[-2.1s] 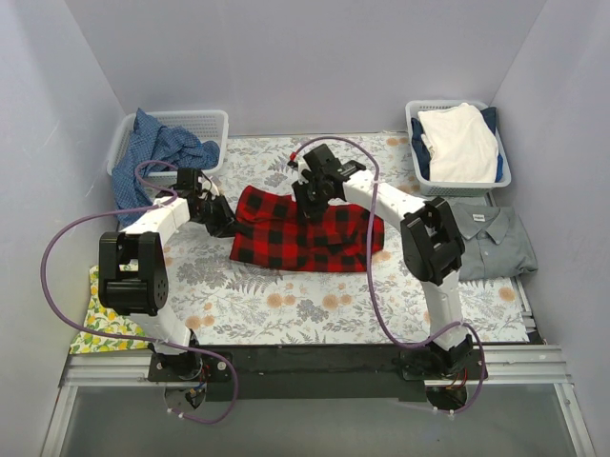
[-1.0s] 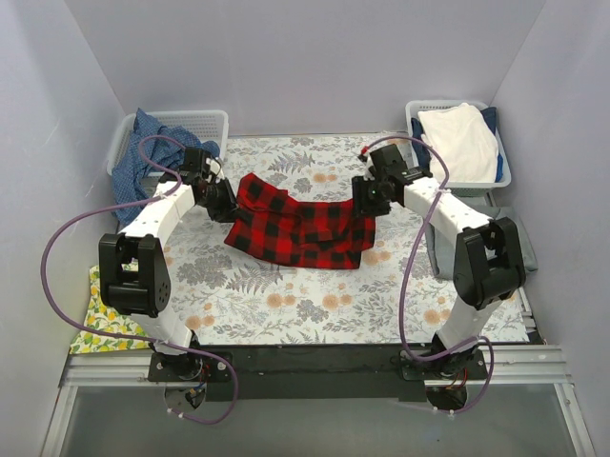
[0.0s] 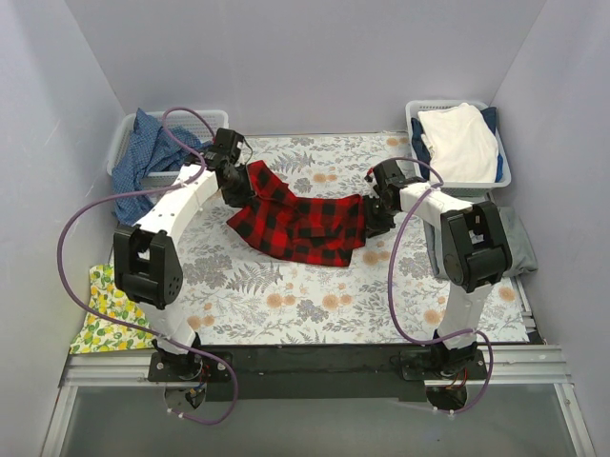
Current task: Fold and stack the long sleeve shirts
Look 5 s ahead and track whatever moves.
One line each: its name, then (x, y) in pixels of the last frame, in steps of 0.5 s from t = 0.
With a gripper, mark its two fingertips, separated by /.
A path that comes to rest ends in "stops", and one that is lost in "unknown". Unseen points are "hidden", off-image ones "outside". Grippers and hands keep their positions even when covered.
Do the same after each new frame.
red and black plaid shirt: (297, 223) (312, 224) (323, 226) (326, 228) (326, 228) (326, 228) (326, 228) (326, 228) (328, 229) (322, 243) (326, 265)
robot's left gripper: (250, 206)/(254, 205) (283, 198)/(286, 198) (344, 227)/(349, 227) (341, 212)/(365, 211) (305, 181)/(328, 176) (314, 190)/(335, 186) (317, 193)/(337, 190) (310, 168)/(333, 165) (280, 169)/(309, 162) (249, 167)/(277, 156) (260, 188)/(287, 178)
robot's right gripper: (364, 235)/(368, 235) (361, 237)/(364, 237) (359, 237)/(362, 237) (370, 234)/(377, 235) (331, 227)/(334, 226) (340, 267)/(340, 267) (361, 272)/(361, 272) (359, 237)/(360, 237) (316, 218)/(334, 214) (309, 239)/(324, 228) (320, 256)/(344, 242)

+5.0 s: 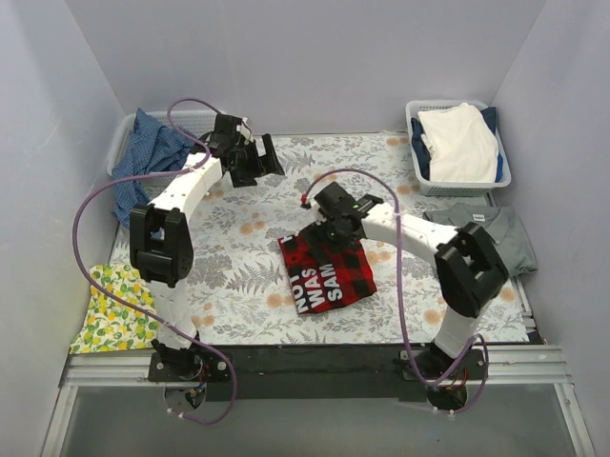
red and black plaid shirt: (326, 267) (326, 267) (326, 267) (326, 267) (326, 267) (326, 267) (317, 250) (296, 228) (289, 225) stops
robot's left gripper: (258, 183)/(285, 173) (310, 227)/(335, 230) (320, 238)/(346, 244) (297, 221)/(324, 216) (292, 217)/(320, 214) (318, 248)/(346, 253) (308, 238)/(336, 231) (274, 216)/(298, 200) (265, 222)/(291, 208) (261, 227)/(286, 215) (261, 227)/(284, 215)
robot's right gripper: (318, 263)/(340, 247) (349, 253)/(378, 249) (373, 251)/(400, 256) (362, 252)/(387, 257) (360, 251)/(386, 255) (378, 244)/(404, 251) (374, 246)/(398, 254) (343, 235)/(363, 245) (299, 227)/(314, 242) (295, 224)/(309, 240) (302, 231)/(313, 243)

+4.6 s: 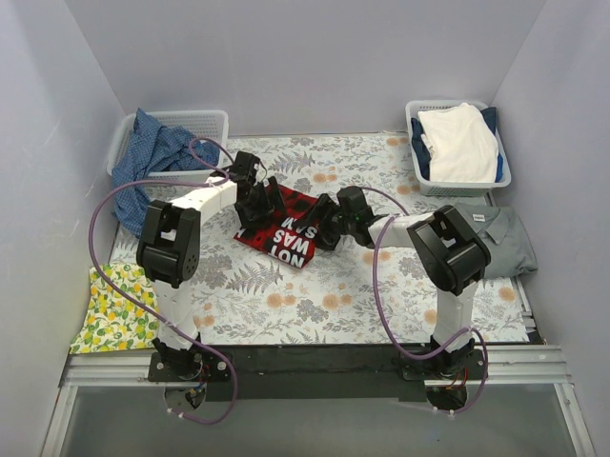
red and black plaid shirt: (286, 225) (286, 225) (293, 227) (346, 214) (373, 194) (319, 221) (317, 231) (317, 233) (318, 237) stops
robot's left gripper: (261, 227)/(286, 215) (261, 227)/(284, 215) (255, 222)/(282, 209) (244, 199)/(273, 185) (239, 193)/(267, 178) (221, 201)/(247, 183) (222, 202)/(247, 184) (248, 215)/(275, 201) (245, 216)/(272, 201) (275, 230)/(304, 219) (294, 259)/(325, 254)
robot's right gripper: (295, 224)/(309, 240) (302, 231)/(313, 243) (317, 240)/(317, 240) (374, 217)/(374, 217) (379, 181)/(379, 181) (300, 252)/(308, 233) (283, 229)/(310, 207) (321, 239)/(326, 236) (315, 291)/(315, 291) (348, 195)/(354, 193) (349, 204)/(353, 204)

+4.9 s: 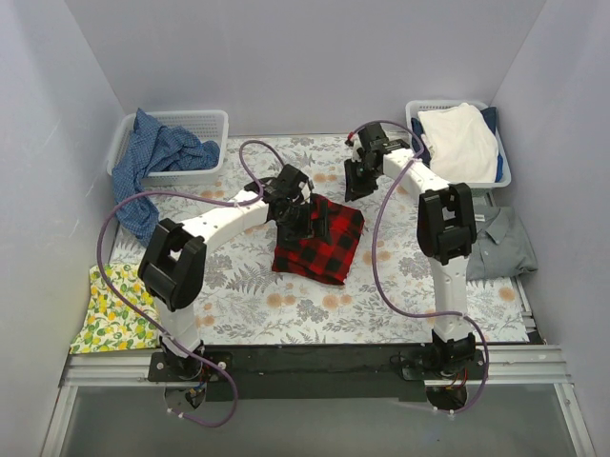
red and black plaid shirt: (319, 239) (315, 245) (301, 244) (291, 242) (290, 242) (287, 243) (343, 242) (407, 240) (459, 244) (482, 242) (487, 242)
robot's left gripper: (301, 249)/(331, 244) (277, 267)/(309, 264) (240, 245)/(270, 240) (234, 236)/(264, 230) (228, 226)/(258, 215) (222, 225)/(252, 213) (227, 221)/(255, 210) (235, 226)/(262, 214) (236, 227)/(263, 215) (236, 231)/(264, 219) (237, 218)/(266, 206)
robot's right gripper: (346, 199)/(351, 199) (356, 230)/(359, 230) (346, 267)/(348, 267) (336, 245)/(353, 245) (317, 249)/(331, 254) (312, 250)/(312, 250) (359, 248)/(359, 248) (443, 237)/(443, 237) (497, 244)/(497, 244) (512, 237)/(526, 238) (500, 202)/(533, 208)

